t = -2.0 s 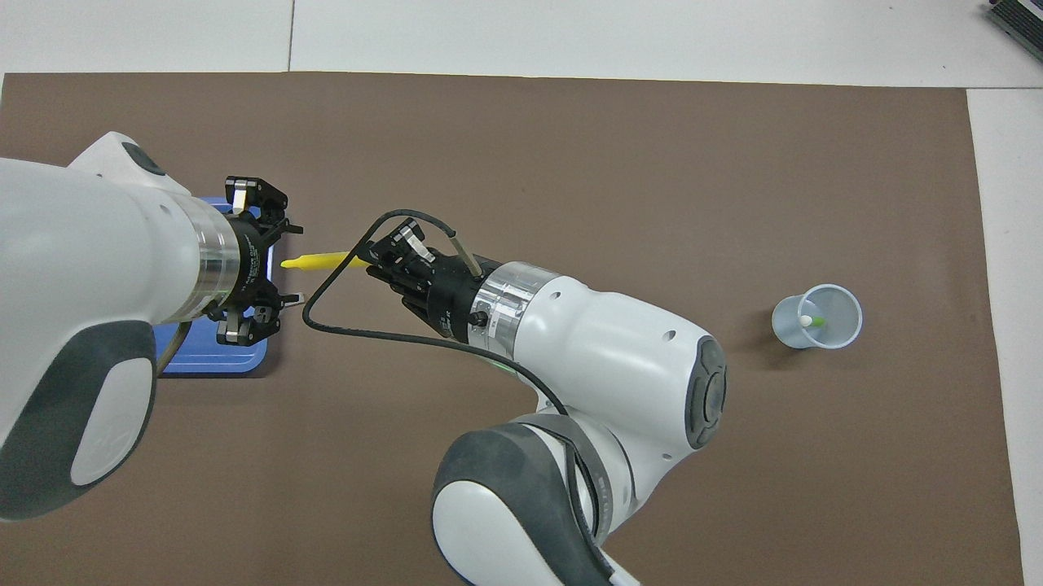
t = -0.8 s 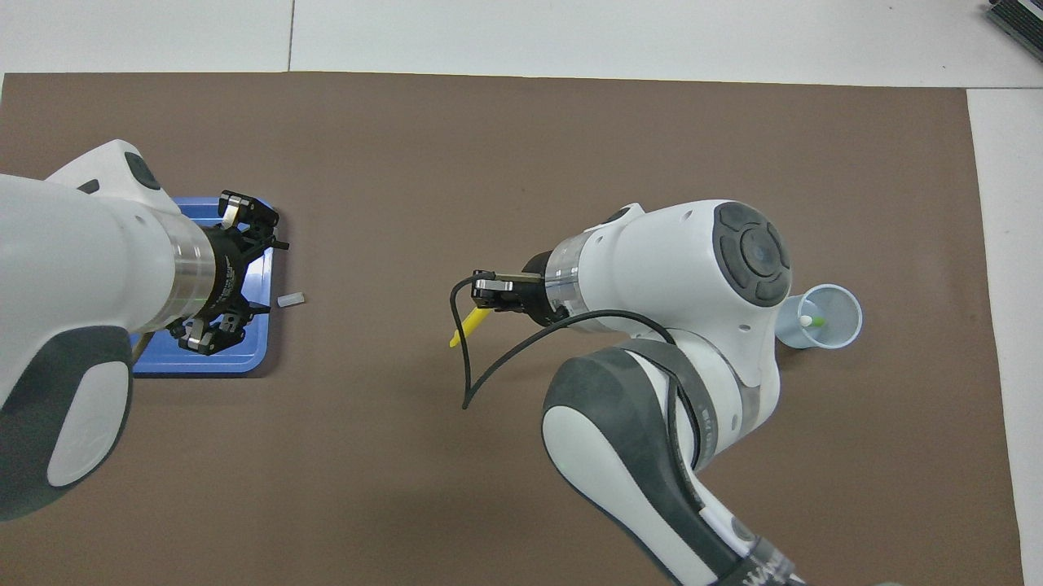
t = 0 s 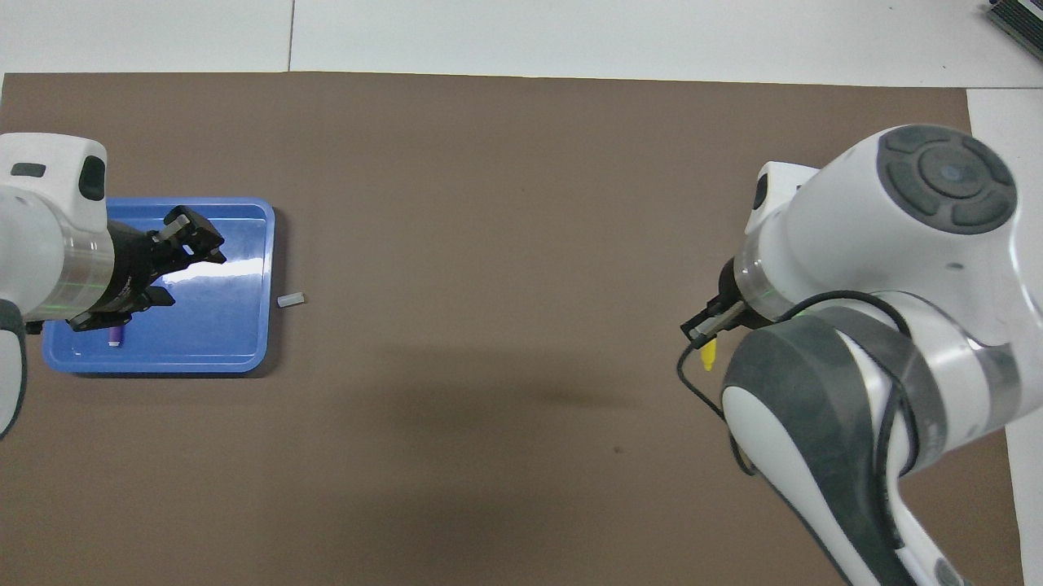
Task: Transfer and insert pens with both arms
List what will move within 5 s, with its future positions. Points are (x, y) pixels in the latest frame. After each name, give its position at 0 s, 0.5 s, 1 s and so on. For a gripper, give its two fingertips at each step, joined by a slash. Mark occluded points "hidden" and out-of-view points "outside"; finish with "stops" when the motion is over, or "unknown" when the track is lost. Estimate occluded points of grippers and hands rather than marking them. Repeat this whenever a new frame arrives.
yellow pen: (709, 342) hidden hidden hidden hidden hidden hidden hidden (812, 321) (812, 321) hidden
robot's left gripper: (215, 254)/(168, 293) (187, 268)/(134, 297) (195, 264)/(144, 292) (206, 265)/(156, 292) (206, 265)/(156, 291) (164, 271)/(110, 287) (155, 274)/(92, 289) (104, 290)/(40, 298) (103, 287)/(45, 291) (116, 278)/(62, 281) (121, 271)/(69, 273)
robot's right gripper: (713, 316)/(700, 324) (830, 294)/(822, 307) (818, 280)/(812, 293) (822, 283)/(817, 296) (827, 295)/(821, 308) (823, 304)/(816, 316) (825, 307)/(819, 318) (834, 298)/(823, 316) (836, 294)/(821, 317) (805, 289)/(784, 318) (750, 285)/(702, 330)

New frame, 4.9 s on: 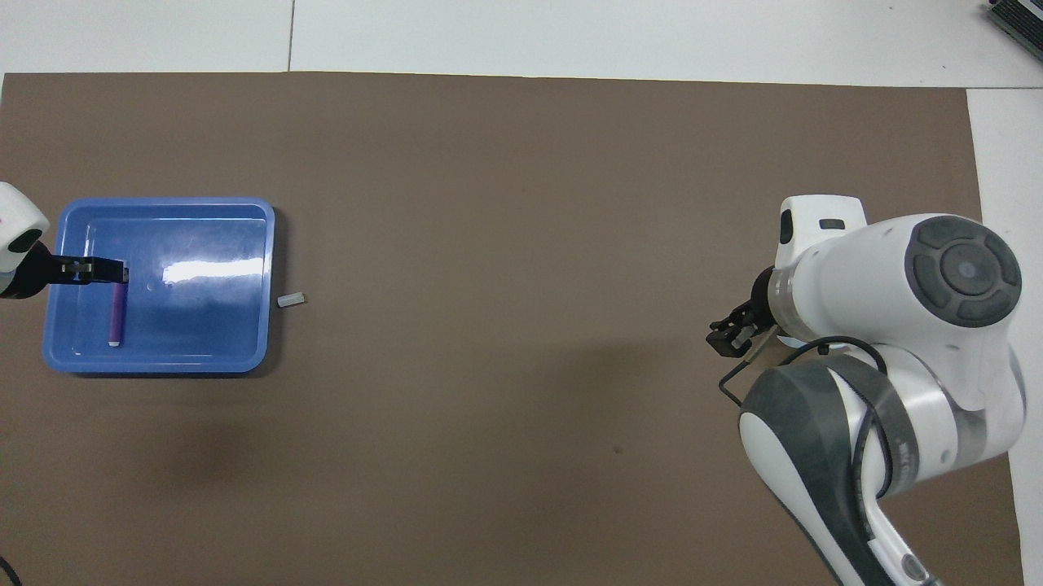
purple pen: (117, 303) (117, 303) (117, 303) (117, 303) (116, 303) (109, 300) (98, 294) (105, 282) (112, 266) (159, 241) (226, 237)
robot's left gripper: (120, 274)/(67, 275) (128, 266)/(79, 266) (124, 271)/(77, 270) (132, 271)/(92, 271) (119, 269)/(110, 269) (119, 269)/(110, 269) (112, 261)/(102, 262) (100, 241)/(90, 245) (89, 222)/(79, 230) (121, 207)/(116, 220) (177, 210)/(174, 224)
robot's right gripper: (761, 286)/(721, 327) (723, 290)/(666, 328) (660, 328)/(594, 336) (623, 341)/(557, 332) (612, 344)/(547, 330) (598, 343)/(536, 320) (584, 344)/(523, 317) (567, 338)/(510, 301) (551, 336)/(499, 292) (519, 334)/(470, 284) (495, 330)/(455, 270)

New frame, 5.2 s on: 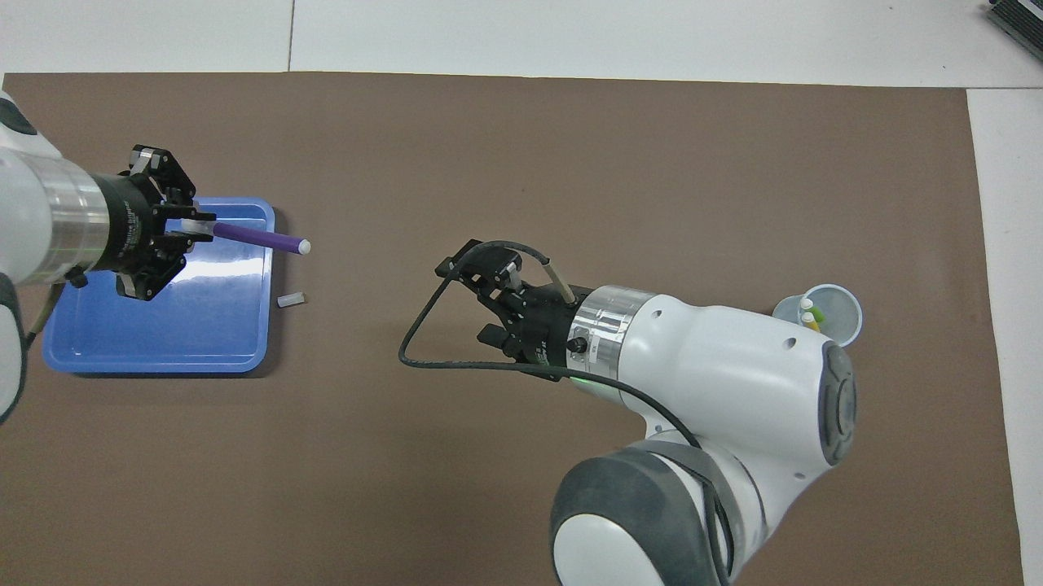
purple pen: (251, 236) (305, 248) (322, 257) (329, 262) (331, 264) (330, 264) (329, 265) (331, 265) (335, 270) (372, 292) (483, 325)
robot's left gripper: (206, 217)/(204, 232) (258, 235)/(257, 250) (274, 245)/(274, 260) (281, 251)/(280, 266) (281, 251)/(281, 266) (280, 253)/(280, 268) (278, 254)/(278, 269) (279, 256)/(279, 271) (281, 242)/(281, 287) (277, 221)/(277, 310) (277, 221)/(273, 309)
robot's right gripper: (480, 331)/(441, 270) (448, 340)/(409, 282) (430, 338)/(391, 277) (411, 316)/(378, 261) (401, 297)/(369, 243) (385, 288)/(360, 246) (381, 279)/(366, 252) (378, 268)/(370, 253) (378, 265)/(372, 252) (403, 283)/(394, 273) (504, 309)/(491, 307)

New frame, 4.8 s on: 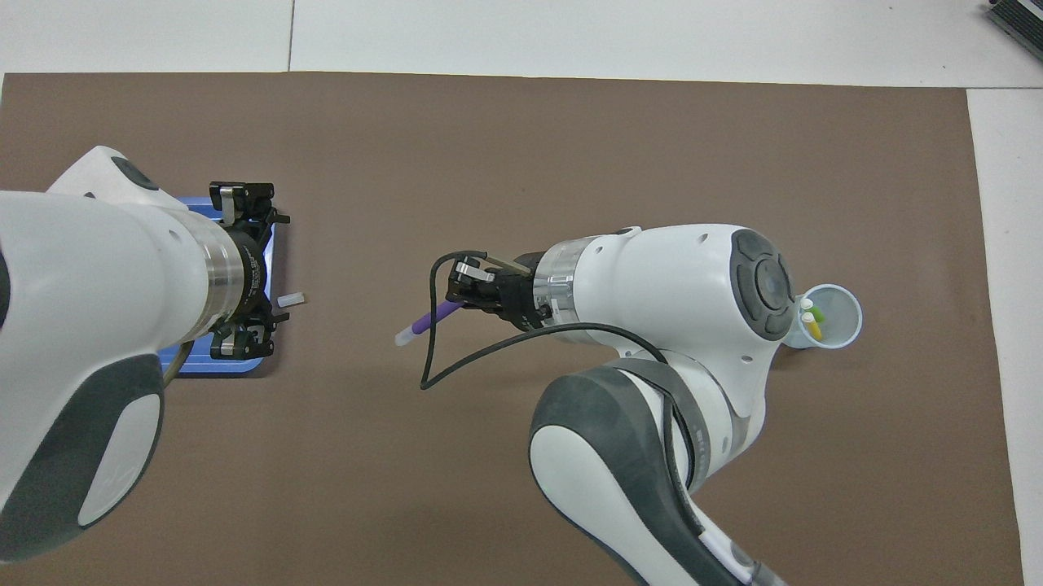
purple pen: (435, 316) (577, 344) hidden hidden hidden hidden hidden (813, 311) hidden hidden hidden
robot's left gripper: (276, 221)/(277, 310) (266, 218)/(235, 299) (221, 252)/(147, 299) (136, 295)/(48, 307) (72, 313)/outside (70, 312)/outside (79, 310)/outside (78, 309)/outside (77, 308)/outside (76, 304)/outside (91, 297)/(1, 297)
robot's right gripper: (466, 300)/(455, 294) (586, 319)/(574, 321) (752, 311)/(742, 321) (826, 270)/(820, 282) (815, 271)/(809, 282) (819, 273)/(811, 289) (844, 249)/(809, 309) (875, 281)/(809, 326) (876, 302)/(801, 332) (882, 295)/(803, 316) (882, 293)/(800, 308)

